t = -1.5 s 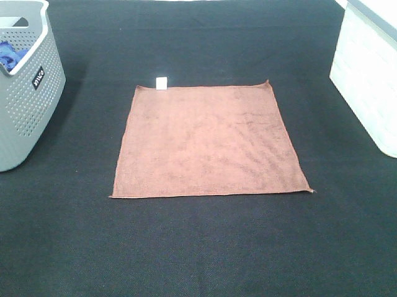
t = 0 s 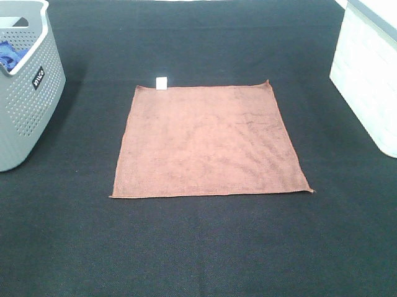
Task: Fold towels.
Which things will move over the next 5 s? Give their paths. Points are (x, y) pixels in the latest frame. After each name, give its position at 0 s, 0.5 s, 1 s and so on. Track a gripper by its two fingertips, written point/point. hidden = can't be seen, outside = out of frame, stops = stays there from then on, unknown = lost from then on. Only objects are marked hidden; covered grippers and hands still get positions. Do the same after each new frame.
left gripper: outside outside outside outside outside outside outside (58, 142)/(43, 154) (103, 153)/(75, 166) (127, 164)/(100, 176) (144, 168)/(130, 175)
right gripper: outside outside outside outside outside outside outside (351, 127)/(383, 141) (312, 142)/(354, 155) (291, 153)/(325, 164) (283, 158)/(301, 165)

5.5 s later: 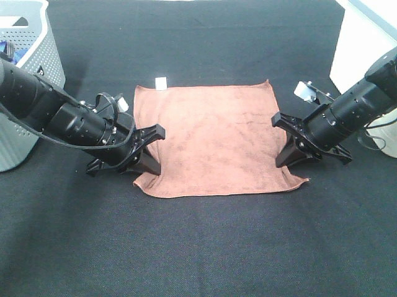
orange-brown towel: (213, 142) (210, 148) (207, 156) (208, 136) (204, 128) (202, 126) (202, 128) (202, 128) (200, 128) (178, 125) (178, 121)
left gripper: (160, 171)/(158, 174) (141, 181)/(139, 184) (124, 188)/(121, 191) (129, 138)/(127, 141) (134, 115)/(132, 118) (143, 109)/(124, 114) (146, 116)/(120, 121) (143, 124)/(129, 127) (137, 128)/(133, 131) (115, 105)/(112, 109) (150, 81)/(147, 84)
right gripper: (277, 163)/(279, 166) (286, 169)/(288, 172) (291, 175)/(294, 179) (282, 125)/(284, 129) (271, 106)/(273, 109) (261, 99)/(278, 109) (258, 101)/(288, 115) (262, 102)/(295, 116) (265, 103)/(300, 116) stops

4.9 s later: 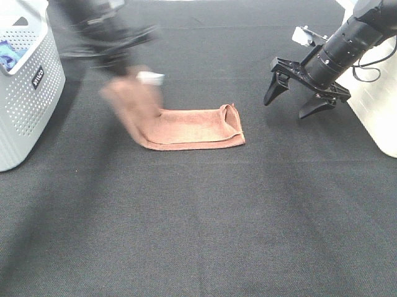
orange-brown towel: (171, 119) (200, 126) (204, 128) stops
left gripper: (127, 72)/(123, 75) (214, 105)/(211, 107) (223, 84)/(208, 92) (197, 63)/(176, 75) (173, 77)/(153, 85) (168, 79)/(147, 87) outside outside outside outside outside
right gripper: (265, 104)/(300, 118) (264, 106)/(300, 119) (254, 91)/(287, 109) (220, 68)/(244, 94) (191, 95)/(212, 123) (220, 105)/(242, 127) (261, 66)/(295, 84) (309, 43)/(350, 57) (368, 86)/(396, 99) outside outside

